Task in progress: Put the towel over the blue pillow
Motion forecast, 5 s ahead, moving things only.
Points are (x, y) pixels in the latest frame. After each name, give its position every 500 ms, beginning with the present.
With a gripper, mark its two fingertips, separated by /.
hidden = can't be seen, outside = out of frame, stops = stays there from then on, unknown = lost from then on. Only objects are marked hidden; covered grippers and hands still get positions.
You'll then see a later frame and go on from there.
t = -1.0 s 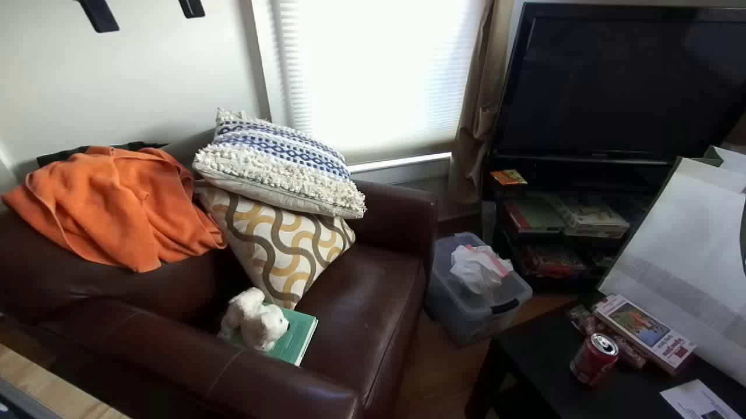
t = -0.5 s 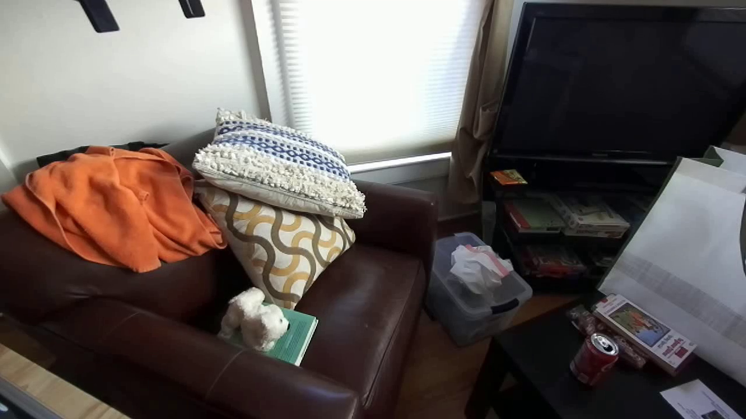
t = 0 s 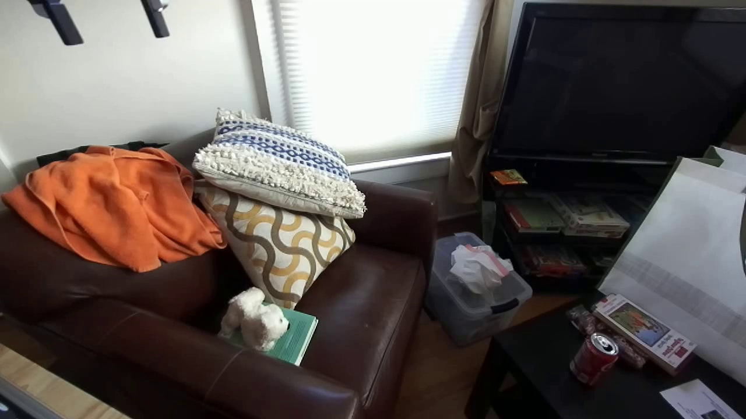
black two-finger gripper: (72, 43)/(161, 36) (4, 106)/(77, 98) (0, 129)/(63, 123) (3, 129)/(77, 124) (26, 159)/(88, 153) (68, 179)/(117, 168) (54, 166)/(103, 157) (52, 139)/(100, 129) (68, 154)/(101, 146) (83, 168)/(101, 163) (94, 175)/(101, 172)

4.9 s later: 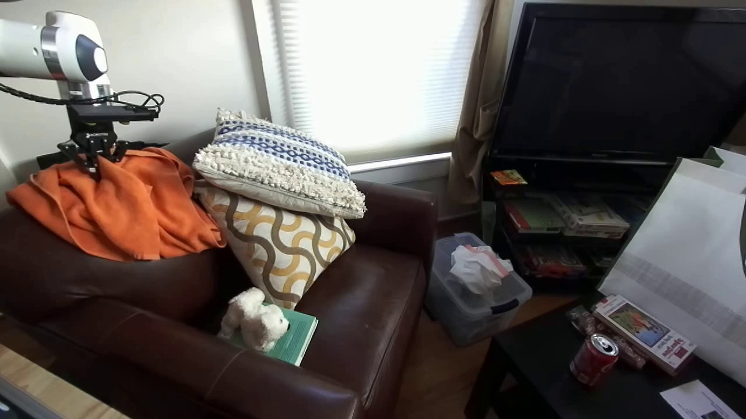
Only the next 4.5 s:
orange towel: (120, 205) (124, 199) (130, 169) (141, 145) (162, 127) (189, 112) (208, 112) (231, 101) (255, 120) (278, 156)
black two-finger gripper: (94, 178)/(101, 176) (94, 165)/(101, 164) (84, 96)/(90, 95) (91, 35)/(97, 33) outside outside outside outside outside outside

